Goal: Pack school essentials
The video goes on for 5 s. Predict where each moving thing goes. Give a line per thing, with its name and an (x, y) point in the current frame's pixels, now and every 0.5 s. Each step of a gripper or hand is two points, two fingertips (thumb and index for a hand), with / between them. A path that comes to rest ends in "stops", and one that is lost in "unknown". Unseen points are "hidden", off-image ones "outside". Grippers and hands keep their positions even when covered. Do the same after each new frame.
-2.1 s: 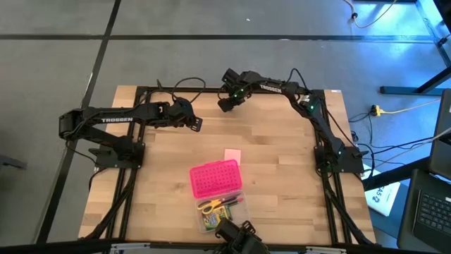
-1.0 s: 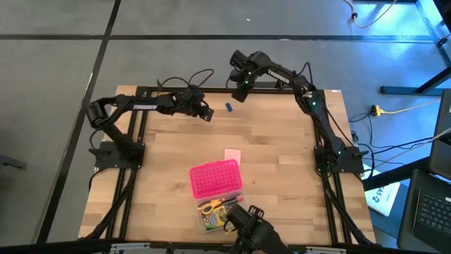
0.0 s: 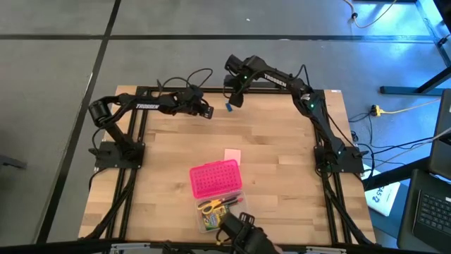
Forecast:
hand on the right: (266, 250)/(273, 244) outside outside outside outside outside outside outside outside outside (249, 237)/(252, 226)
robot's right gripper: (234, 103)/(237, 96) (237, 101)/(241, 96) (235, 99)/(241, 95) (230, 103)/(236, 98) (226, 109)/(231, 104) (226, 111)/(231, 106) (228, 111)/(233, 107) (225, 109)/(231, 105) (229, 107)/(235, 104) (238, 107)/(241, 101) (234, 110)/(233, 105)

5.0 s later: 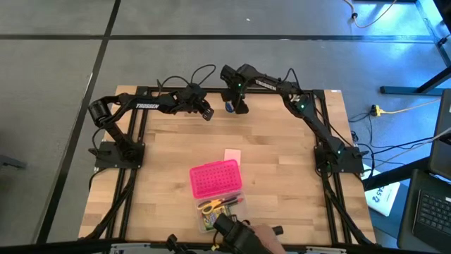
hand on the right: (249, 237)/(252, 226) (248, 236)/(251, 226) (249, 234)/(254, 224) (249, 235)/(254, 224) (256, 237)/(261, 226) (262, 239)/(268, 229) outside outside outside outside outside
robot's left gripper: (208, 105)/(210, 107) (208, 105)/(210, 107) (208, 105)/(210, 107) (208, 105)/(210, 107) (208, 105)/(210, 107) (213, 103)/(215, 105) (218, 95)/(220, 97) (227, 102)/(229, 104) (228, 107)/(230, 109) stops
robot's right gripper: (234, 110)/(233, 105) (227, 111)/(226, 107) (228, 109)/(227, 105) (227, 110)/(225, 106) (231, 107)/(231, 103) (237, 101)/(237, 97) (244, 87)/(245, 83) (253, 76)/(253, 71) (260, 73)/(260, 67) stops

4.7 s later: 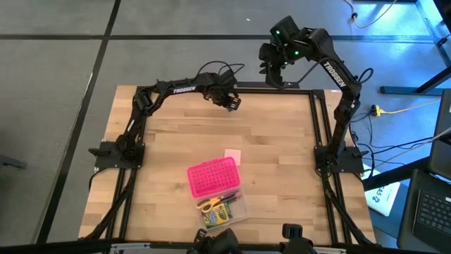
hand on the left: outside outside outside outside outside outside outside (199, 253)/(190, 245) (204, 252)/(196, 245) stops
hand on the right: outside outside outside outside (245, 252)/(251, 246) (247, 251)/(253, 245) outside outside outside outside (238, 246)/(245, 246)
robot's left gripper: (227, 105)/(230, 106) (228, 108)/(231, 109) (230, 106)/(233, 106) (227, 107)/(235, 105) (227, 111)/(234, 108) (227, 109)/(234, 106) (230, 111)/(237, 107) (232, 107)/(238, 102) (229, 109)/(235, 103) stops

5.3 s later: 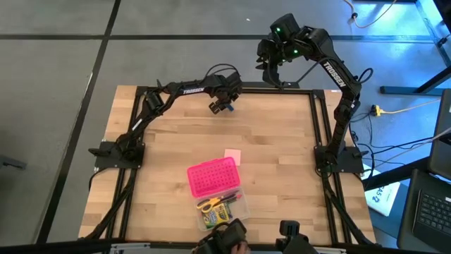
hand on the left: (204, 251)/(195, 248) (204, 252)/(196, 248) (203, 251)/(194, 247) (200, 249)/(191, 243) (198, 249)/(189, 242) (197, 250)/(187, 243) (204, 250)/(195, 245) outside outside outside outside
hand on the right: (235, 247)/(243, 243) (233, 249)/(240, 246) (232, 246)/(239, 243) (229, 241)/(237, 241) (227, 239)/(234, 240) (226, 244)/(233, 243) (234, 247)/(241, 243) outside outside outside (238, 249)/(244, 244)
robot's left gripper: (228, 107)/(234, 102) (226, 108)/(232, 104) (226, 108)/(232, 103) (226, 109)/(230, 105) (225, 109)/(228, 107) (221, 113)/(224, 111) (229, 105)/(232, 102) (232, 107)/(235, 104) (233, 108)/(237, 105) (229, 110)/(234, 105) (229, 111)/(234, 106)

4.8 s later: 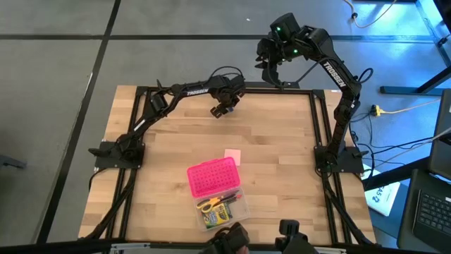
hand on the right: (238, 251)/(245, 247) (238, 247)/(245, 242) (235, 244)/(242, 238) (232, 241)/(238, 235) (231, 244)/(236, 238) (233, 242)/(240, 236) (234, 240)/(241, 233) (232, 238)/(239, 232) (230, 236)/(237, 229) (230, 237)/(237, 230) (232, 240)/(238, 235)

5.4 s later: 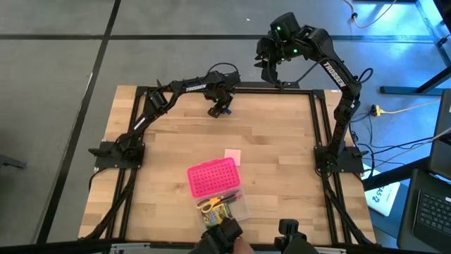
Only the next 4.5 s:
small blue eraser: (228, 111) (228, 111) (228, 111) (228, 111) (228, 111) (228, 111) (229, 110) (228, 108) (226, 105) (220, 100)
hand on the right: (233, 243)/(238, 238) (233, 244)/(238, 237) (233, 244)/(237, 238) (233, 244)/(237, 238) (231, 243)/(236, 237) (230, 243)/(235, 236) (230, 245)/(234, 236) (225, 250)/(232, 237) (223, 250)/(231, 239) outside
robot's left gripper: (224, 114)/(228, 108) (225, 114)/(228, 109) (224, 113)/(228, 109) (225, 113)/(227, 110) (224, 113)/(226, 110) (226, 112)/(229, 109) (227, 110)/(229, 108) (226, 109)/(228, 107) (225, 104)/(227, 102) (216, 102)/(219, 101)

